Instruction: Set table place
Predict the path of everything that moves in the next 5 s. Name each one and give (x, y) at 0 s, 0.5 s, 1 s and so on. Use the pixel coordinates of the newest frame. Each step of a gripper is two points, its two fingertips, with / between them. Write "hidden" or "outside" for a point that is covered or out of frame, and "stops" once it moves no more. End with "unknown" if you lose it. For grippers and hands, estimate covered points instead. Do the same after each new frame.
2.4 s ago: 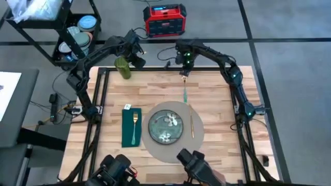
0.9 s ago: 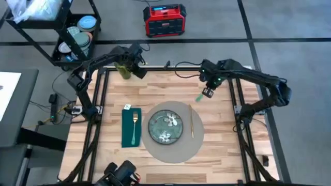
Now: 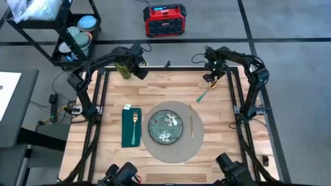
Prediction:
gold spoon with teal handle: (206, 91) (205, 92) (215, 96) (204, 111) (199, 126) (196, 127) (194, 128) (196, 127) stops
left gripper: (130, 72)/(144, 69) (131, 72)/(145, 70) (131, 72)/(145, 70) (133, 75)/(147, 72) (134, 76)/(148, 72) (134, 76)/(148, 72) (134, 76)/(148, 72) (135, 75)/(149, 72) (136, 75)/(149, 72) (138, 82)/(152, 78) (142, 93)/(155, 91)
right gripper: (210, 84)/(213, 86) (209, 85)/(212, 86) (211, 86)/(215, 85) (202, 98)/(205, 98) (194, 113)/(198, 113) (192, 114)/(196, 114) (192, 114)/(195, 115) (192, 113)/(197, 113) (194, 109)/(199, 111) (196, 111)/(202, 113) (196, 116)/(202, 119)

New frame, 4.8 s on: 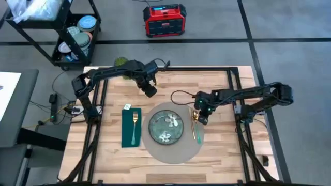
green drinking glass: (123, 68) (123, 68) (123, 68) (123, 68) (123, 68) (128, 70) (145, 75) (163, 81) (170, 87) (171, 88) (172, 89)
left gripper: (141, 88)/(154, 85) (144, 100)/(157, 99) (136, 84)/(149, 82) (121, 66)/(135, 61) (121, 68)/(137, 63) (125, 71)/(141, 69) (143, 77)/(159, 76) (160, 85)/(177, 87) (165, 91)/(183, 95) (167, 92)/(184, 96) (168, 94)/(186, 95)
right gripper: (197, 114)/(203, 117) (194, 120)/(201, 122) (194, 112)/(201, 114) (198, 103)/(205, 105) (200, 101)/(206, 103) (208, 98)/(214, 101) (218, 93)/(224, 96) stops

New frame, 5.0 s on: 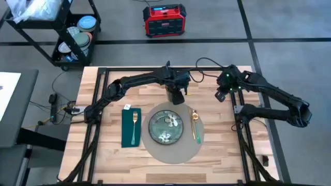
green drinking glass: (172, 89) (172, 89) (172, 89) (174, 89) (182, 88) (189, 88) (192, 87) stops
left gripper: (168, 94)/(186, 95) (165, 87)/(182, 87) (154, 76)/(169, 74) (151, 85)/(166, 82) (160, 88)/(174, 84) (169, 90)/(182, 86) (166, 88)/(176, 84) (154, 98)/(157, 97) (128, 97)/(129, 96) (129, 106)/(130, 104) (131, 114)/(131, 112)
right gripper: (217, 94)/(222, 97) (212, 91)/(217, 94) (195, 78)/(200, 82) (191, 75)/(197, 80) (196, 76)/(202, 80) (201, 76)/(207, 80) (208, 82)/(212, 85) (217, 108)/(218, 110) (216, 102)/(217, 104) (213, 106)/(214, 108) (210, 111)/(210, 112)

